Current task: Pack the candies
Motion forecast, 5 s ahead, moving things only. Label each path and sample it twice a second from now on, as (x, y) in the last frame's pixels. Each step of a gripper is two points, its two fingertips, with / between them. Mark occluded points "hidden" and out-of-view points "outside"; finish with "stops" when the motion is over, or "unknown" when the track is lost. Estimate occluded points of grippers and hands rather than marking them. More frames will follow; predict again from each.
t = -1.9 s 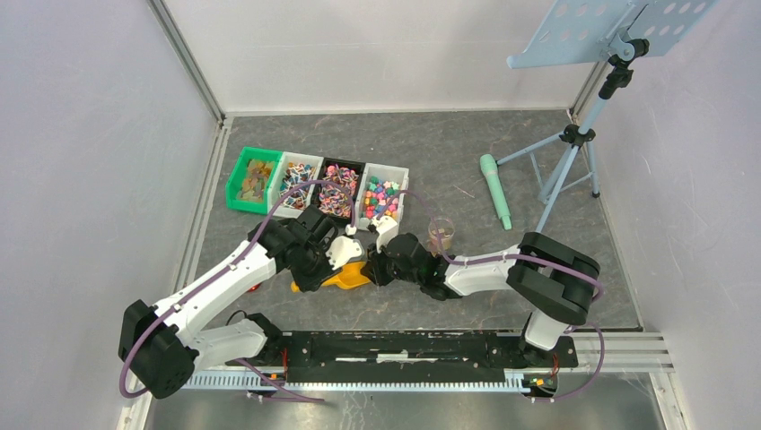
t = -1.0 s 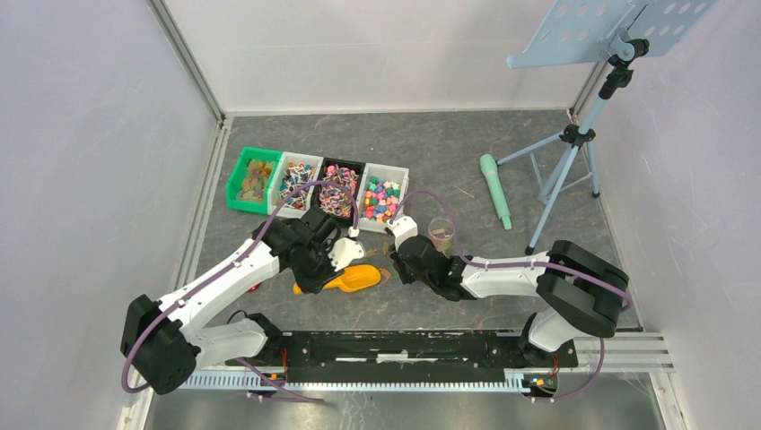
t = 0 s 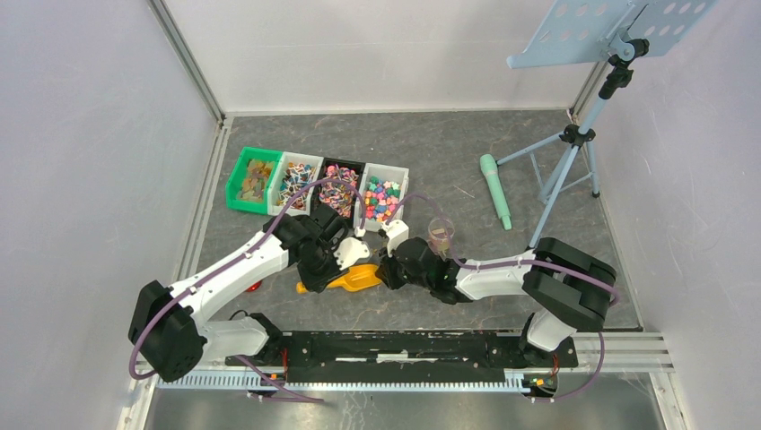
orange plastic scoop: (346, 279) (348, 272) (362, 232) (352, 231) (345, 252) (337, 265) (332, 267) (331, 267) (334, 265) stops
robot's left gripper: (319, 283)/(321, 290) (320, 277)/(322, 283) (327, 253)/(331, 259) (318, 248)/(323, 254) (308, 265)/(311, 271) (304, 274)/(307, 280) (301, 274)/(304, 280) (297, 270)/(300, 277) (304, 271)/(307, 277) stops
robot's right gripper: (377, 272)/(379, 270) (381, 260)/(383, 259) (399, 227)/(403, 224) (402, 236)/(406, 234) (398, 247)/(401, 244) (394, 255)/(396, 253) (393, 253)/(395, 251) (393, 247)/(396, 245) (385, 246)/(387, 244) (384, 244)/(387, 242) (390, 237)/(393, 236)

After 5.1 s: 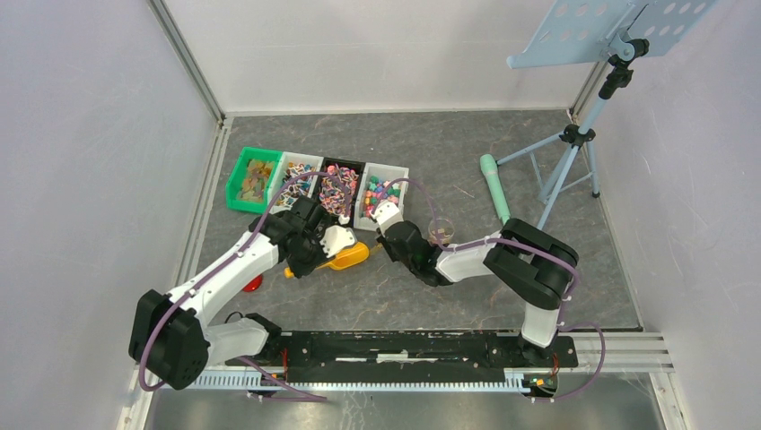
orange plastic scoop: (335, 259) (336, 258) (337, 258) (337, 258) (338, 257) (334, 259) (334, 266) (334, 268) (337, 271) (339, 277) (341, 280)
robot's left gripper: (305, 266)/(308, 272) (307, 265)/(310, 271) (308, 265)/(311, 271) (307, 266)/(309, 273) (310, 263)/(313, 269) (304, 267)/(306, 273) (303, 271)/(306, 277) (305, 272)/(307, 278) (306, 274)/(308, 281) (307, 280)/(309, 286) (309, 282)/(310, 288)
robot's right gripper: (389, 237)/(391, 235) (377, 240)/(379, 238) (375, 242)/(377, 240) (368, 246)/(370, 244) (363, 246)/(364, 245) (379, 246)/(381, 244) (380, 253)/(382, 251) (369, 259)/(371, 258) (381, 256)/(384, 255) (403, 279)/(405, 277) (399, 273)/(402, 272)

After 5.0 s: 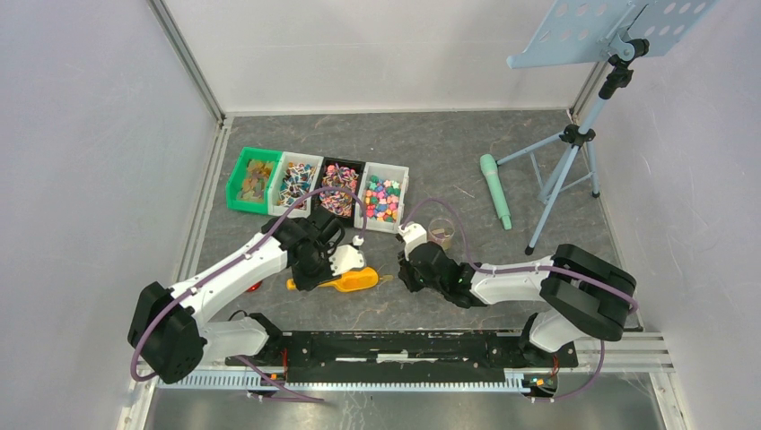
orange plastic scoop: (341, 280) (342, 281) (342, 281) (343, 279) (347, 272) (359, 251) (375, 222) (386, 220) (392, 221) (398, 222) (404, 222)
robot's left gripper: (309, 281)/(310, 288) (310, 282)/(311, 289) (312, 281)/(313, 288) (310, 279)/(312, 286) (316, 273)/(317, 280) (321, 264)/(324, 271) (338, 232)/(340, 240) (351, 221)/(353, 229) (360, 222)/(361, 230) (367, 218)/(368, 225) (374, 217)/(375, 225)
robot's right gripper: (399, 274)/(402, 272) (394, 276)/(396, 274) (389, 276)/(391, 274) (384, 274)/(387, 273) (378, 272)/(380, 270) (398, 227)/(424, 211) (440, 229)/(475, 214) (452, 234)/(488, 219) (453, 228)/(490, 215) (453, 223)/(483, 213) (447, 207)/(448, 207)

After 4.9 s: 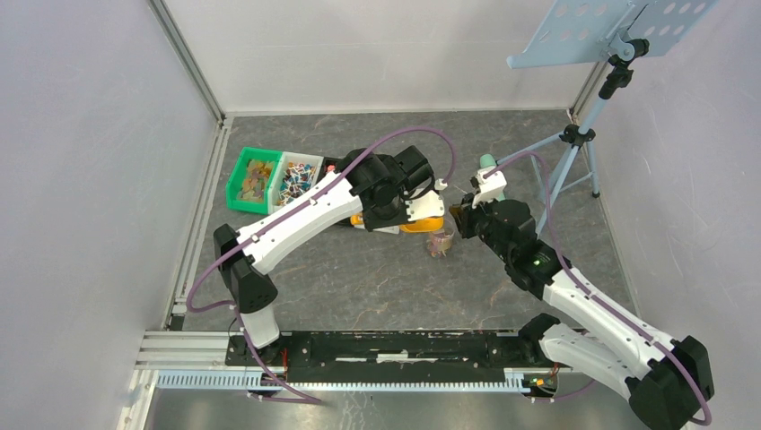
robot's left gripper: (374, 217)/(375, 225) (375, 218)/(376, 225) (376, 218)/(377, 226) (378, 218)/(379, 225) (380, 217)/(381, 225) (379, 216)/(380, 224) (377, 215)/(378, 223) (384, 214)/(385, 222) (385, 214)/(386, 222) (390, 210)/(390, 218) (380, 216)/(380, 224)
robot's right gripper: (450, 208)/(452, 207) (430, 208)/(430, 208) (429, 214)/(429, 214) (429, 219)/(429, 219) (430, 219)/(430, 219) (432, 219)/(432, 219) (437, 212)/(437, 212) (431, 203)/(431, 203) (430, 207)/(430, 207) (431, 209)/(431, 209) (433, 207)/(437, 205)

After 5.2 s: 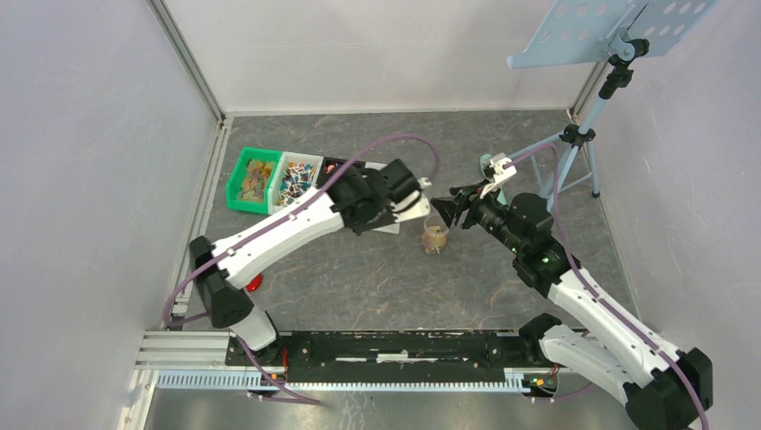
orange plastic scoop: hidden (325, 154) (284, 186) (248, 274) (250, 285) (254, 286) (254, 285) (254, 285) (254, 285) (256, 278) (265, 259)
robot's left gripper: (358, 212)/(360, 220) (331, 198)/(337, 203) (275, 222)/(282, 218) (264, 281)/(267, 274) (267, 292)/(270, 279) (263, 282)/(271, 259) (231, 293)/(234, 271) (227, 293)/(228, 277) (226, 292)/(227, 277) (227, 286)/(227, 286) (245, 265)/(245, 265)
robot's right gripper: (433, 199)/(450, 190) (443, 210)/(474, 196) (447, 220)/(478, 206) (452, 223)/(484, 209) (462, 221)/(497, 211) (461, 222)/(495, 213) (457, 222)/(491, 211) (454, 220)/(487, 208) stops

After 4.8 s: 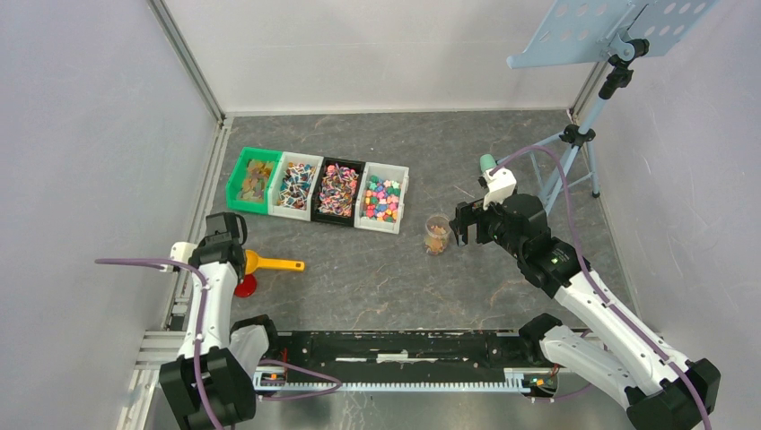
orange plastic scoop: (259, 263) (274, 256) (274, 264) (274, 267) (273, 263) (273, 250) (278, 238) stops
red jar lid: (244, 286) (243, 287) (240, 292) (239, 295) (238, 288) (241, 267) (291, 231) (333, 185) (353, 192) (365, 197) (365, 196)
robot's left gripper: (233, 273)/(233, 273) (252, 272)/(257, 254) (233, 301)/(235, 285) (236, 309)/(239, 294) (236, 303)/(236, 297) (228, 279)/(228, 279) (271, 245)/(271, 245) (333, 196)/(333, 196) (360, 191)/(360, 191) (372, 200)/(372, 200) (372, 199)/(372, 199)
robot's right gripper: (451, 221)/(484, 209) (451, 221)/(484, 209) (451, 215)/(483, 203) (451, 215)/(484, 203) (450, 216)/(482, 203) (451, 214)/(484, 203) (432, 209)/(461, 192) (399, 226)/(417, 189) (382, 200)/(393, 166) (361, 211)/(369, 179) (360, 210)/(366, 184)

